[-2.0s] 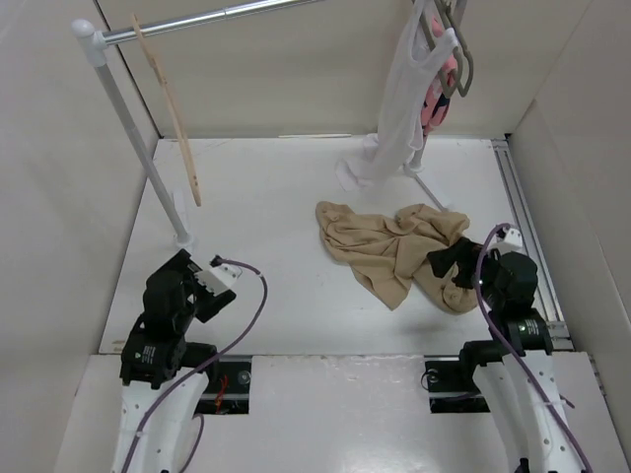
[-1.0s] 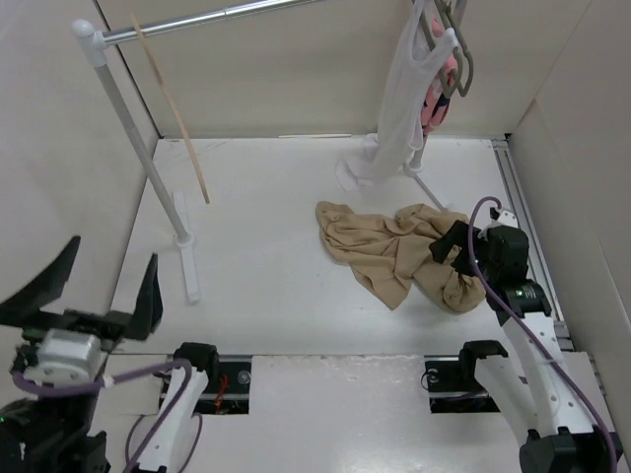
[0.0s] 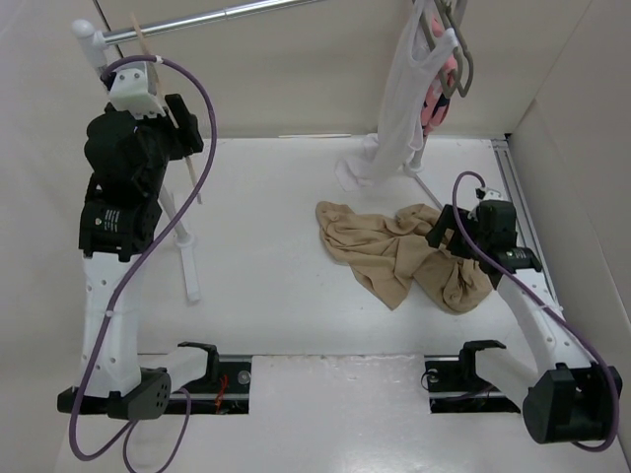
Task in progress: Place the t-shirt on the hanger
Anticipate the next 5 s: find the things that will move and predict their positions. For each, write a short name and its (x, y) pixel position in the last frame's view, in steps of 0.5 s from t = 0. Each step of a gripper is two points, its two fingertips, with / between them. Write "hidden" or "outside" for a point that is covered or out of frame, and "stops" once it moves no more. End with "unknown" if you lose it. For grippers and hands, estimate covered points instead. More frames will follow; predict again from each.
beige hanger: (166, 106) (168, 91) (194, 116) (236, 184) (235, 180) (244, 184) (280, 214) (261, 193) (258, 189) (257, 188) (266, 193)
tan t-shirt: (402, 252) (402, 252) (402, 252) (402, 252) (361, 262) (306, 274) stops
robot's left gripper: (162, 119)/(193, 116) (164, 129)/(169, 129) (176, 168)/(181, 169) (201, 231)/(205, 234) (203, 219)/(207, 221) (213, 219)/(216, 221) (240, 243)/(243, 246) (222, 223)/(225, 226) (222, 223)/(225, 225) (222, 229)/(225, 232) (220, 229)/(243, 253)
robot's right gripper: (427, 236)/(457, 244) (423, 238)/(452, 246) (425, 236)/(454, 244) (419, 237)/(447, 243) (311, 271)/(311, 271) (307, 288)/(326, 265) (378, 260)/(403, 259) (274, 214)/(301, 213) (231, 202)/(256, 206) (222, 208)/(240, 214) (224, 214)/(227, 216)

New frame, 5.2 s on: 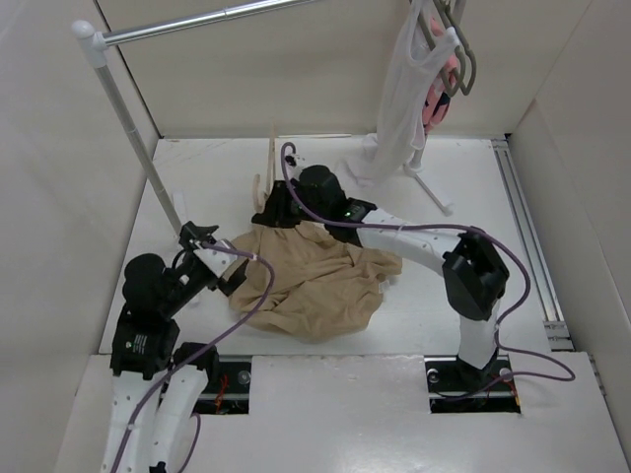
beige hanger: (270, 195) (287, 218) (281, 222) (288, 229) (286, 231) (284, 232) (282, 234) (283, 239) stops
robot's left gripper: (220, 226)/(249, 256) (247, 214)/(256, 248) (259, 221)/(254, 247) (255, 225)/(249, 248) (252, 212)/(244, 243) (248, 227)/(238, 261) (247, 235)/(246, 240) (247, 239)/(246, 242) (248, 235)/(247, 238) (248, 234)/(248, 238) (252, 230)/(252, 235)
robot's right gripper: (253, 219)/(256, 219) (288, 250)/(291, 248) (273, 251)/(276, 249) (274, 257)/(278, 255) (274, 258)/(277, 256) (274, 257)/(277, 255) (269, 258)/(272, 256) (273, 263)/(294, 246) (282, 262)/(297, 236) (274, 240)/(281, 231) (272, 238)/(274, 236)

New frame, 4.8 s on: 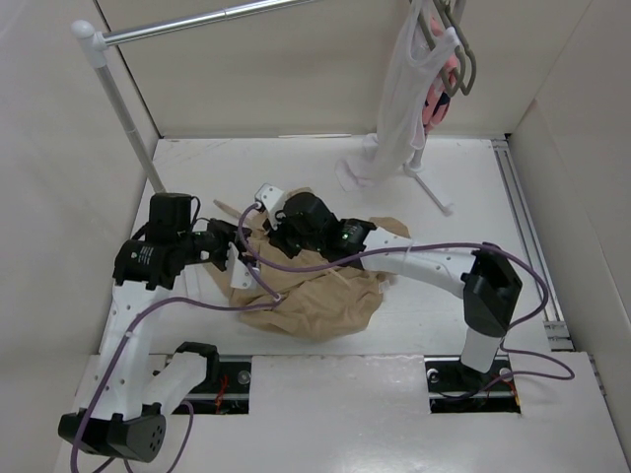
beige hanger: (283, 241) (310, 239) (379, 239) (401, 251) (408, 265) (406, 267) (407, 266) (409, 267) (412, 278) (406, 298) (397, 285)
tan t-shirt: (306, 274) (306, 274) (306, 274) (299, 274) (271, 271) (271, 270) (271, 270) (271, 270) (276, 265) (280, 264) (281, 263)
robot's left gripper: (251, 232)/(251, 235) (251, 194)/(262, 240) (277, 222)/(283, 258) (281, 270)/(282, 272) (230, 251)/(242, 271) (314, 253)/(316, 265) (313, 254)/(320, 269) (317, 270)/(318, 272) (327, 236)/(328, 239) (327, 229)/(328, 231) (326, 231)/(327, 233)
robot's right gripper: (273, 238)/(273, 238) (300, 233)/(302, 231) (375, 229)/(377, 229) (390, 241)/(392, 240) (394, 252)/(396, 252) (395, 261)/(398, 261) (395, 256)/(397, 255) (397, 256)/(400, 256) (397, 274)/(399, 272) (391, 304)/(393, 302) (379, 289)/(380, 288)

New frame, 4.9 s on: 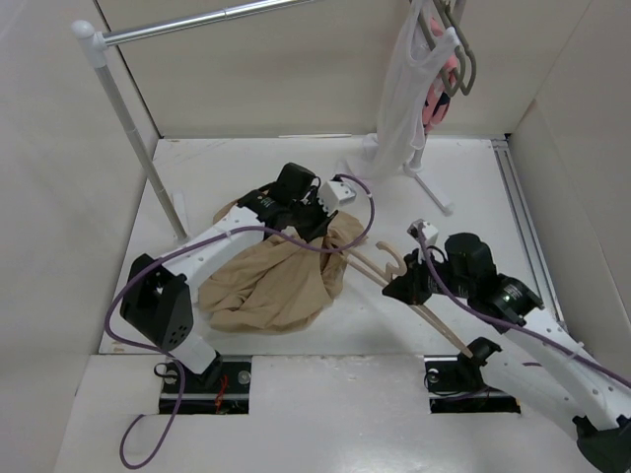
beige hanger: (399, 288) (387, 271) (404, 222) (396, 216) (393, 229) (399, 244) (402, 252) (393, 251) (375, 243) (357, 241) (346, 222)
tan t-shirt: (280, 264) (285, 258) (319, 225) (332, 234) (333, 247) (331, 251) (323, 248) (321, 254) (319, 254) (314, 254) (311, 255)
robot's left gripper: (325, 231)/(326, 233) (341, 206)/(343, 208) (342, 197)/(343, 200) (350, 226)/(349, 254) (288, 138)/(314, 170) (310, 183)/(312, 185) (262, 176)/(264, 177) (250, 169)/(271, 203) (298, 188)/(300, 236) (306, 213)/(305, 235) (300, 213)/(304, 227)
robot's right gripper: (382, 290)/(384, 289) (372, 259)/(374, 259) (396, 212)/(398, 211) (389, 202)/(392, 200) (389, 240)/(391, 238) (392, 251)/(393, 248) (395, 255)/(396, 252) (386, 253)/(387, 251) (366, 246)/(367, 243) (341, 247)/(341, 244) (343, 227)/(363, 202)

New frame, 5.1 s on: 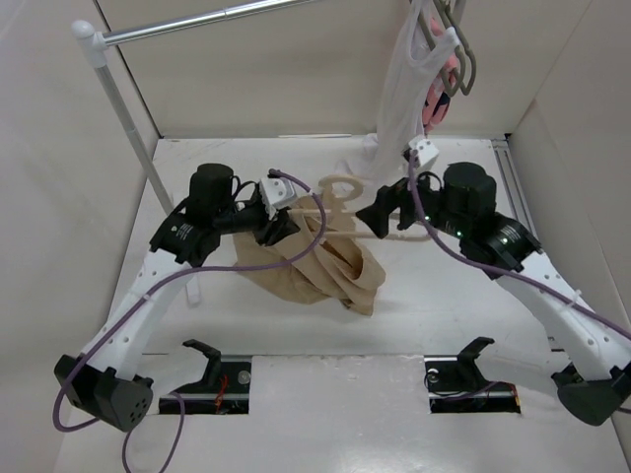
beige hanger: (343, 217) (332, 210) (330, 204) (332, 203) (333, 210) (333, 247) (339, 274) (342, 284) (341, 283) (339, 281) (285, 226)
tan t-shirt: (311, 255) (301, 255) (300, 253) (300, 252) (301, 253) (319, 254) (337, 255) (337, 255) (336, 254) (334, 253) (301, 231)
robot's left gripper: (295, 214)/(300, 227) (285, 208)/(293, 218) (284, 202)/(293, 211) (284, 200)/(294, 209) (282, 203)/(291, 213) (273, 233)/(277, 244) (280, 236)/(281, 238) (293, 255)/(294, 260) (289, 253)/(290, 258) (285, 256)/(288, 275) (291, 247)/(283, 279)
robot's right gripper: (358, 210)/(385, 190) (377, 234)/(405, 228) (337, 251)/(349, 251) (328, 263)/(349, 264) (354, 264)/(354, 264) (425, 250)/(425, 250) (413, 238)/(413, 238) (372, 290)/(397, 282) (356, 326)/(380, 315) (353, 322)/(355, 321) (288, 251)/(291, 250)

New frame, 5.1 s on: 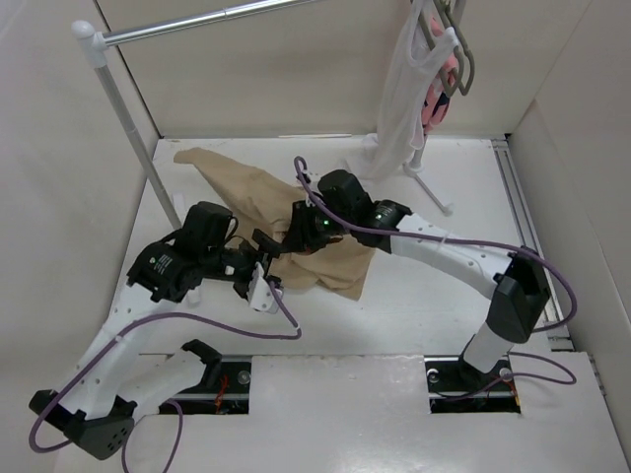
beige hanger: (268, 209) (264, 219) (264, 232) (271, 251) (275, 251) (279, 247) (281, 245) (277, 249) (280, 251) (290, 242) (301, 232)
tan t-shirt: (291, 225) (289, 231) (291, 237) (301, 243) (296, 251) (297, 252) (296, 252) (294, 252) (303, 254) (315, 256) (325, 258)
robot's left gripper: (287, 250)/(277, 280) (268, 257)/(260, 275) (268, 252)/(267, 256) (283, 252)/(284, 256) (289, 240)/(291, 243) (292, 238)/(294, 241) (291, 235)/(293, 237) (293, 233)/(294, 236) (300, 244)/(300, 247) (301, 247)/(301, 251) (295, 205)/(303, 254)
robot's right gripper: (281, 249)/(284, 249) (277, 253)/(280, 253) (272, 249)/(280, 248) (334, 220)/(353, 215) (349, 248)/(368, 245) (353, 232)/(359, 232) (325, 227)/(325, 227) (332, 254)/(350, 240) (347, 269)/(358, 237) (359, 255)/(360, 252) (375, 248)/(376, 245)

